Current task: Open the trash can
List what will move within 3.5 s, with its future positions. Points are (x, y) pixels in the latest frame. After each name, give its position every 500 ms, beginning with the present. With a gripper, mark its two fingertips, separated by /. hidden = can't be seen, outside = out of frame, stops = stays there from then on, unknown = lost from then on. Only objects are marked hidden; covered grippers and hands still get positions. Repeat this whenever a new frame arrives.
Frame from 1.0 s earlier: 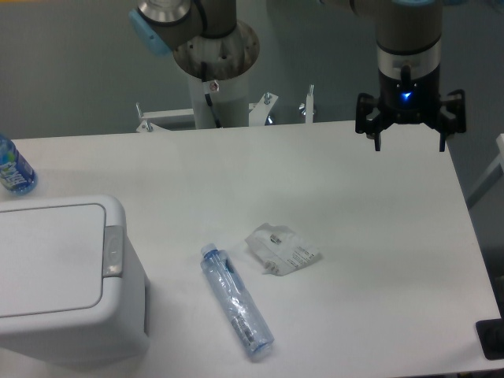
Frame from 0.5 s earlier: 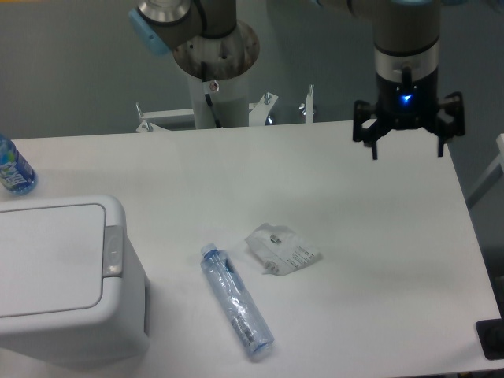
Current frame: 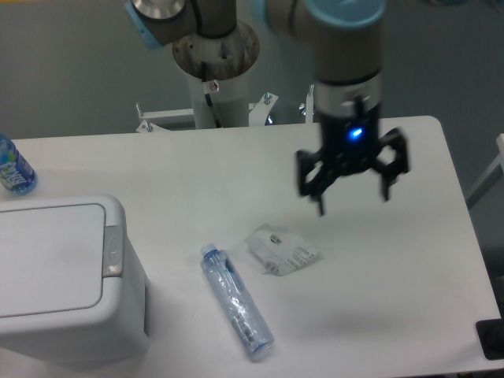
gripper: (387, 194)/(328, 208) (281, 226)/(220, 236) (212, 234)/(149, 238) (200, 239)/(138, 242) (191, 244)/(128, 246) (183, 247)/(121, 249) (183, 248)/(120, 249) (315, 208)/(251, 219)

